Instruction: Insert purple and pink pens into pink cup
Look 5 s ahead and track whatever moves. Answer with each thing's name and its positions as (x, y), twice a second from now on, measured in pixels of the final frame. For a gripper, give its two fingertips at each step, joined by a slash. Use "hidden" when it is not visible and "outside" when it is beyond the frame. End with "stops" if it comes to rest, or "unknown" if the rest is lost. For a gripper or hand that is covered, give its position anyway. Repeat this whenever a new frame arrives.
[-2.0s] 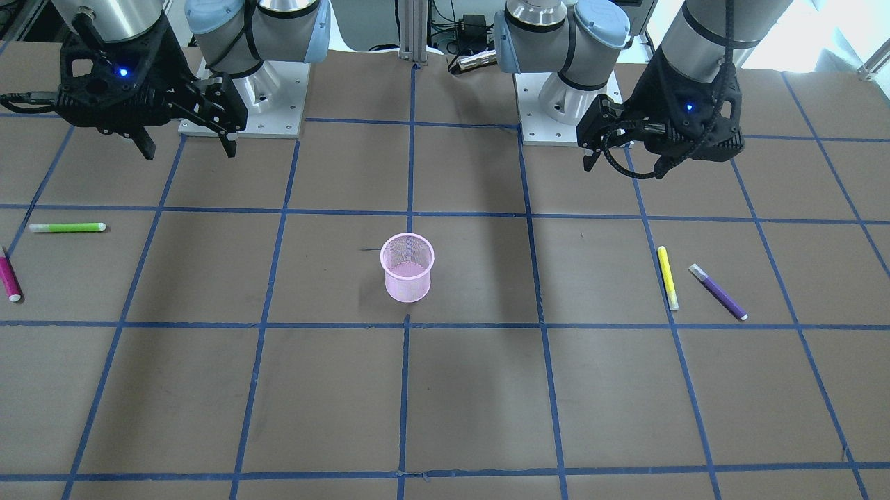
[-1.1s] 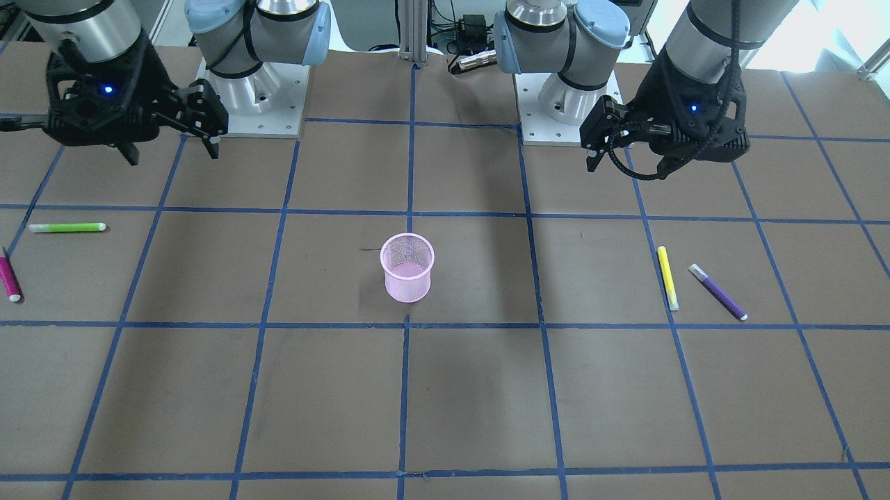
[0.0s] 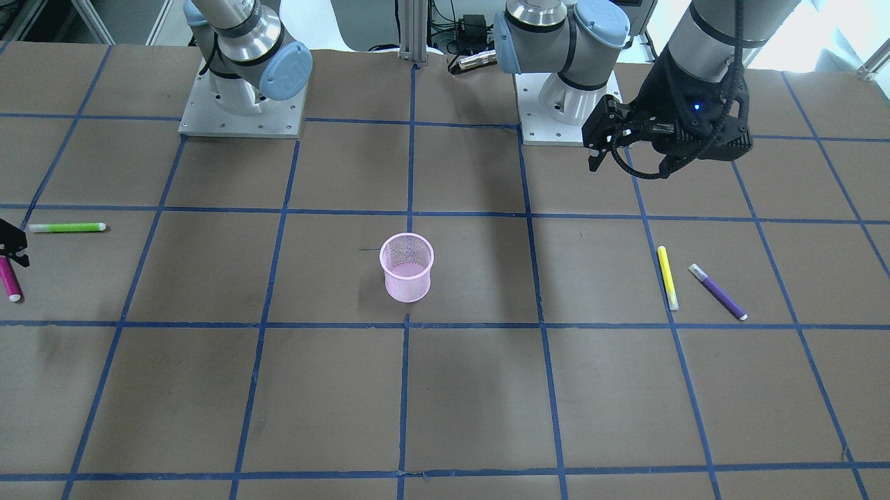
pink pen: (8, 275) (8, 275) (8, 275) (8, 275) (3, 282) (80, 284) (161, 287) (241, 287) (317, 280) (393, 272) (405, 269)
purple pen: (718, 292) (718, 292) (718, 292) (718, 292) (718, 292) (718, 292) (718, 292) (719, 293) (724, 296) (729, 299) (745, 321)
robot's left gripper: (657, 175)/(593, 168) (658, 178)/(594, 171) (653, 191)/(591, 185) (653, 191)/(592, 185) (686, 204)/(627, 204) (772, 238)/(726, 252) (790, 289)/(756, 310) (763, 305)/(737, 326) (740, 314)/(732, 321) (751, 321)/(746, 325) (797, 350)/(790, 355)
robot's right gripper: (26, 268)/outside (30, 284)/outside (31, 287)/outside (27, 293)/(3, 308) (10, 295)/outside (7, 295)/outside (129, 313)/(116, 318) (304, 291)/(292, 295) (402, 271)/(391, 274) (419, 289)/(407, 292) (418, 288)/(407, 290)

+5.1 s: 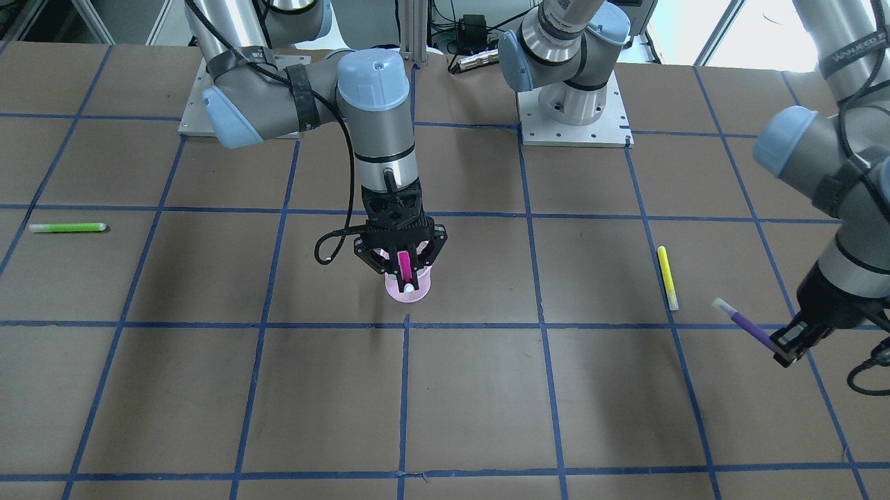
purple pen: (750, 328) (661, 338) (579, 327) (499, 314) (454, 290) (424, 270) (418, 257) (412, 260) (405, 267) (401, 272) (403, 273)
robot's left gripper: (789, 357)/(781, 362) (700, 367)/(690, 372) (600, 348)/(590, 354) (510, 325)/(501, 331) (456, 292)/(447, 297) (438, 273)/(430, 278) (445, 270)/(437, 275) (445, 264)/(429, 274) (452, 248)/(407, 274) (441, 245)/(393, 268) (479, 253)/(419, 267)
robot's right gripper: (417, 287)/(406, 289) (420, 285)/(395, 289) (412, 291)/(353, 298) (303, 293)/(235, 296) (250, 250)/(176, 255) (241, 204)/(165, 210) (244, 199)/(169, 205) stops

